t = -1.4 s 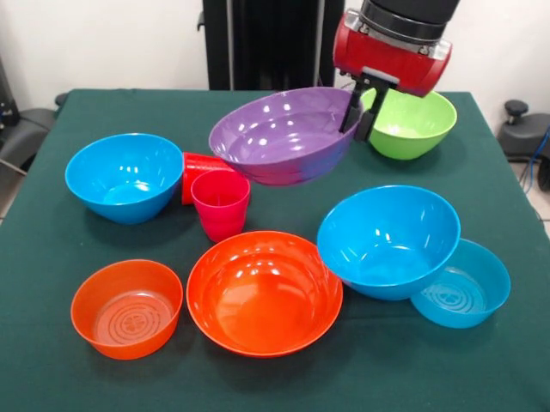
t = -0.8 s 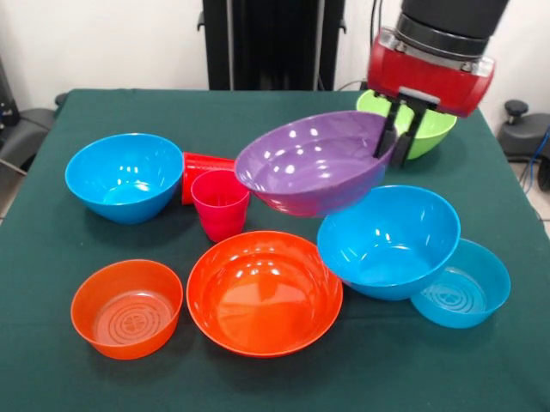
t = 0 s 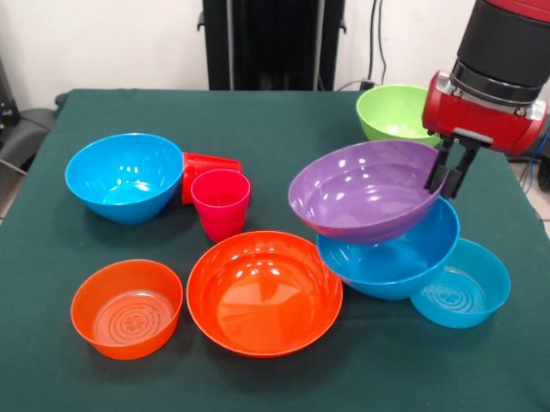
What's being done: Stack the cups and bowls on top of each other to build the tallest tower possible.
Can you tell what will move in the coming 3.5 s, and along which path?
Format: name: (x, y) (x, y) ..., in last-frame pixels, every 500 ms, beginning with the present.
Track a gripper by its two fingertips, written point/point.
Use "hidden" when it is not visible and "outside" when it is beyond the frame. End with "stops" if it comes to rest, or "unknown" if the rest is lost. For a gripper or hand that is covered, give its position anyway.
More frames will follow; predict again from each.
purple bowl: (368, 191) (363, 198) (360, 215) (366, 226) (370, 231) (370, 230) (370, 230) (370, 224)
gripper: (442, 196)/(442, 196) (436, 206)/(436, 206) (434, 226)/(434, 226) (443, 240)/(443, 240) (445, 243)/(445, 243) (445, 241)/(445, 241) (445, 241)/(445, 241) (444, 237)/(444, 237)

